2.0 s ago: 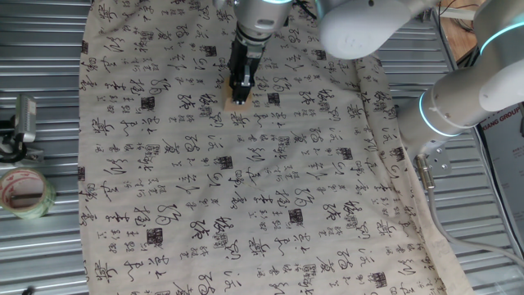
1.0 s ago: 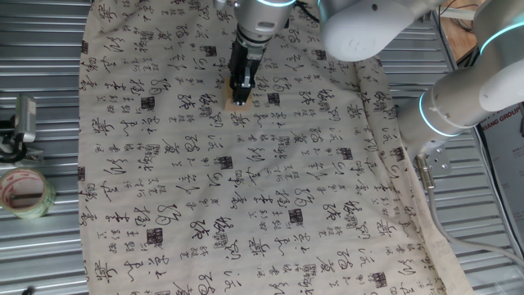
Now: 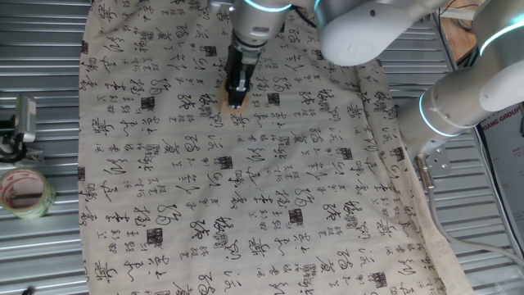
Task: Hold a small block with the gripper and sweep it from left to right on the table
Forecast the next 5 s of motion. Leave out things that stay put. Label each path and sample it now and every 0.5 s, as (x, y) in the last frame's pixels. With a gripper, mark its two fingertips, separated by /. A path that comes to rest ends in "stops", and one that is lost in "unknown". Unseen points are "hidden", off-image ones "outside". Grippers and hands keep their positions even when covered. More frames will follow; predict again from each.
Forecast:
small wooden block: (235, 98) (229, 104) (226, 108) (226, 109) (225, 109) (225, 110) (224, 111) (223, 111) (221, 112) stops
gripper: (230, 105)/(229, 84) (224, 111)/(223, 90) (223, 113)/(222, 92) (222, 114)/(222, 93) (221, 114)/(221, 94) (220, 115)/(220, 95) (219, 117)/(219, 96) (218, 118)/(218, 97) (217, 119)/(217, 98) (216, 120)/(217, 99) (213, 122)/(215, 101)

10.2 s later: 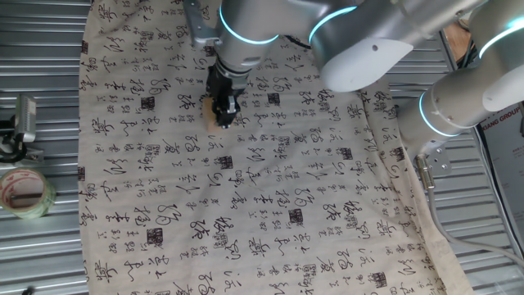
small wooden block: (219, 114) (218, 114) (218, 114) (219, 116) (220, 118) (221, 120) (223, 123) (224, 126) (226, 128) (228, 131) (230, 134)
gripper: (218, 122)/(211, 101) (214, 122)/(212, 101) (215, 122)/(213, 101) (215, 123)/(213, 101) (216, 127)/(214, 105) (217, 129)/(215, 107) (219, 131)/(217, 110) (221, 133)/(219, 111) (223, 136)/(221, 114) (225, 139)/(223, 117) (227, 142)/(225, 120)

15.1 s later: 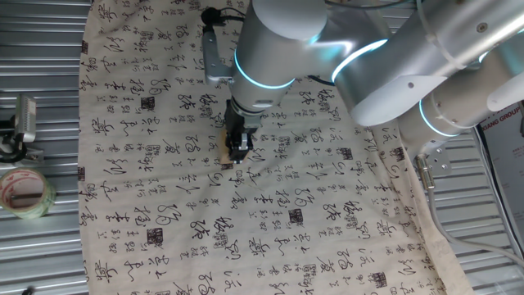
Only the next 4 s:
small wooden block: (235, 147) (237, 149) (240, 152) (242, 155) (244, 157) (246, 160) (247, 163) (249, 165) (251, 167)
gripper: (231, 156)/(228, 133) (235, 158)/(232, 135) (237, 161)/(235, 138) (240, 164)/(237, 141) (241, 166)/(239, 143) (243, 169)/(241, 146) (245, 172)/(242, 149) (247, 175)/(244, 152) (248, 177)/(246, 154)

